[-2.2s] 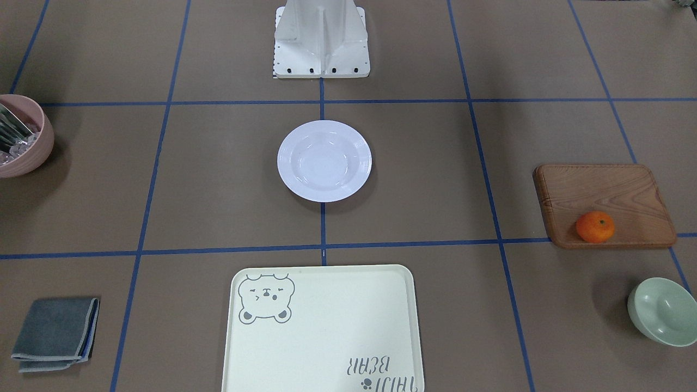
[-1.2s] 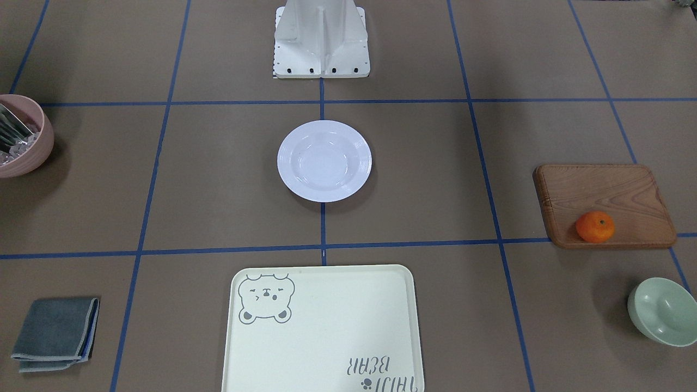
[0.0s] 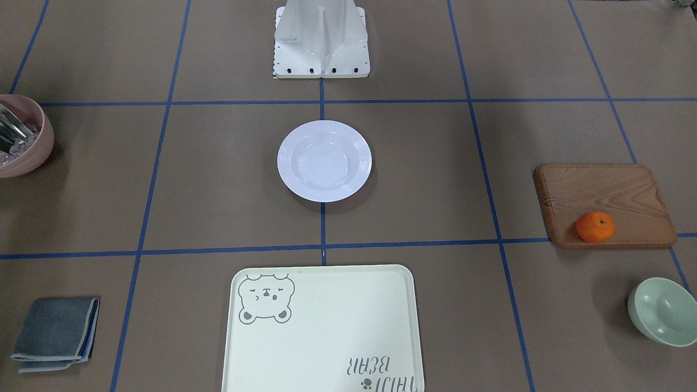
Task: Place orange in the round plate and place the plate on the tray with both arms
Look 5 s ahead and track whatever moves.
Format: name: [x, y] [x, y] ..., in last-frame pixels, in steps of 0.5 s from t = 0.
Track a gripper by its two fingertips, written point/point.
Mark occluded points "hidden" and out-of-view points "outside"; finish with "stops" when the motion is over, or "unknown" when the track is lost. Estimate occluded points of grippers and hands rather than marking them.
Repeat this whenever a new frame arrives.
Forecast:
orange: [595, 226] [595, 226] [595, 226] [595, 226] [594, 226] [591, 226] [589, 226] [577, 223] [525, 207] [443, 180] [361, 155]
robot's left gripper: outside outside [679, 184]/[637, 179] [637, 216]/[597, 211] [622, 230]/[582, 225] [610, 230]/[571, 225] [606, 230]/[569, 225] [590, 229]/[560, 223] [542, 214]/[509, 212] [439, 187]/[407, 189] [373, 156]/[343, 160]
robot's right gripper: outside [41, 168]/outside [117, 171]/[70, 176] [152, 167]/[107, 171] [160, 166]/[116, 170] [162, 167]/[119, 171] [164, 167]/[120, 171] [168, 166]/[124, 171] [185, 170]/[145, 178] [203, 164]/[175, 168] [239, 146]/[221, 150]

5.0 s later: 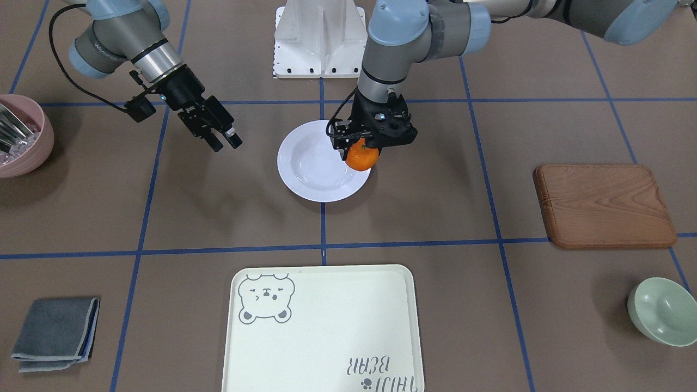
orange: [362, 155] [335, 153] [329, 157] [328, 159] [328, 159] [328, 159] [328, 159] [329, 160] [333, 162] stops
robot's left gripper: [374, 156]/[344, 160] [347, 152]/[319, 157] [342, 157]/[313, 162] [344, 147]/[306, 149] [453, 165]/[409, 160] [684, 203]/[626, 189] outside outside outside stops
robot's right gripper: [238, 146]/[220, 150] [256, 129]/[241, 135] [262, 122]/[247, 129] [265, 118]/[250, 125] [272, 112]/[257, 119] [286, 110]/[270, 118] [290, 112]/[274, 119] [297, 120]/[281, 127] [307, 135]/[290, 139] [311, 141]/[299, 143] [311, 143]/[298, 145]

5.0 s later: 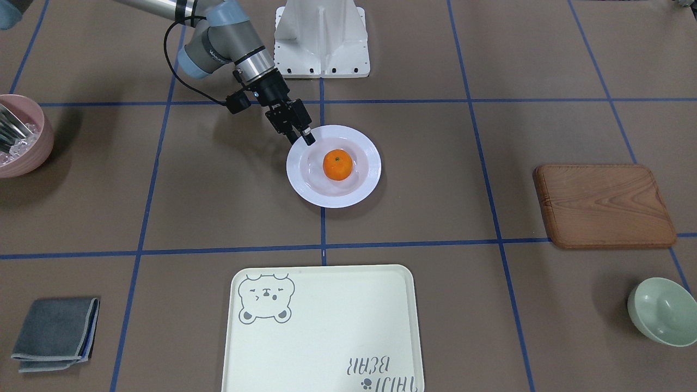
orange: [338, 164] [338, 164] [342, 167] [347, 170] [352, 172] [360, 176] [368, 179] [357, 232] [344, 291] [331, 349] [328, 356]
white round plate: [333, 167] [333, 167] [337, 169] [342, 171] [347, 173] [350, 171] [353, 169] [344, 218] [335, 273] [325, 328] [324, 336]
robot's right gripper: [311, 143]/[298, 145] [314, 145]/[301, 147] [319, 147]/[307, 148] [318, 149]/[311, 150] [316, 150]/[314, 150] [323, 135]/[322, 136] [319, 138]/[319, 138] [313, 184]/[313, 184] [304, 256]/[304, 255] [312, 288]/[312, 287] [317, 290]/[316, 289]

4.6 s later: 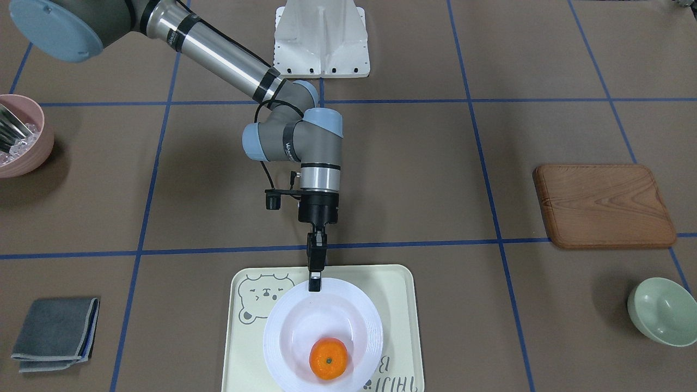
robot's right gripper: [314, 289]/[314, 288] [320, 289]/[318, 286] [347, 246]/[329, 242] [343, 213]/[310, 208] [247, 216]/[201, 210] [79, 218]/[21, 222] outside outside outside outside outside

